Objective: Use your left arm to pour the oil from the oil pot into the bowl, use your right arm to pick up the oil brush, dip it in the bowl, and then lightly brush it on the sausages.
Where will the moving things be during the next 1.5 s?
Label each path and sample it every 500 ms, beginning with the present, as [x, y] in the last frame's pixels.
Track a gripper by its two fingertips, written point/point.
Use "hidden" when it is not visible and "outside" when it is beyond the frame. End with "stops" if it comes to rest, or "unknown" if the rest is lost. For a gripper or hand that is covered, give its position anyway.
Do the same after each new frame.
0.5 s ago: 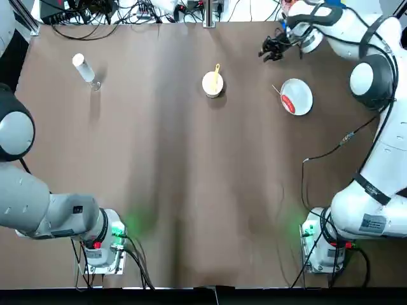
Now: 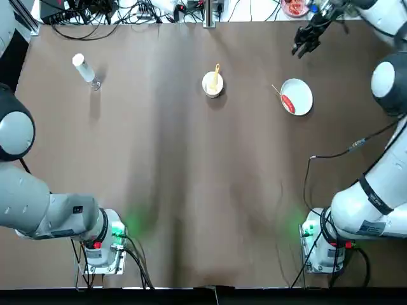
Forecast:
right gripper: [293, 54]/[299, 58] [321, 37]/[333, 40] [335, 28]/[355, 30] [335, 28]/[355, 29]

